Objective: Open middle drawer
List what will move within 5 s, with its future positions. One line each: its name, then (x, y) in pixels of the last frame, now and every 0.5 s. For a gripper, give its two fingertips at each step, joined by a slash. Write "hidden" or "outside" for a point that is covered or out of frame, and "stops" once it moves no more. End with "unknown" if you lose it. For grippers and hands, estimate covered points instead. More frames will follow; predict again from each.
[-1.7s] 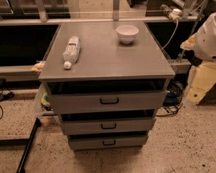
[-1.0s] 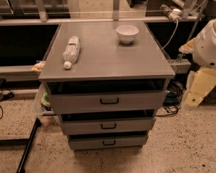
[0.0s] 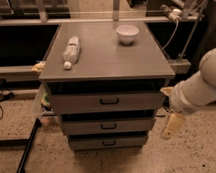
robot gripper: (161, 90)/(164, 139) (156, 101)/(159, 145) (152, 106)/(156, 150) (147, 108)/(152, 151) (139, 109)/(144, 150) (137, 112)/(141, 151) (135, 114)/(138, 151) (133, 115)/(135, 149) (132, 113)/(134, 147) (131, 113)/(132, 145) (131, 113)/(132, 144)

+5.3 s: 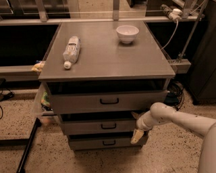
robot gripper: (132, 113)/(132, 143) (132, 114)/(133, 144) (132, 115)/(133, 146) (133, 116)/(135, 148) (134, 118)/(136, 150) (134, 122)/(138, 155) (134, 127)/(140, 159) (135, 127)/(142, 163) (135, 121)/(140, 159) (135, 116)/(138, 156) (134, 115)/(137, 153)

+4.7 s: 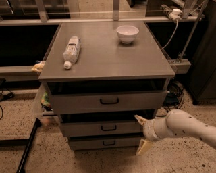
robot gripper: (135, 116)/(137, 155) (134, 115)/(136, 152) (134, 114)/(135, 150) (134, 113)/(135, 147) (135, 112)/(135, 145) (134, 112)/(134, 144) (133, 113)/(133, 143) (132, 113)/(132, 143) (133, 114)/(133, 144) (133, 115)/(134, 146) (134, 117)/(135, 148)

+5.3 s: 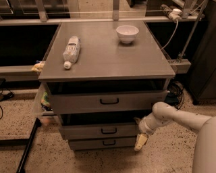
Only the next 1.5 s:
gray drawer with black handle: (108, 127) (108, 130) (108, 133) (108, 138)
robot gripper: (134, 118)/(136, 150) (134, 124)/(139, 156) (135, 131)/(144, 162) (138, 138)/(149, 170)

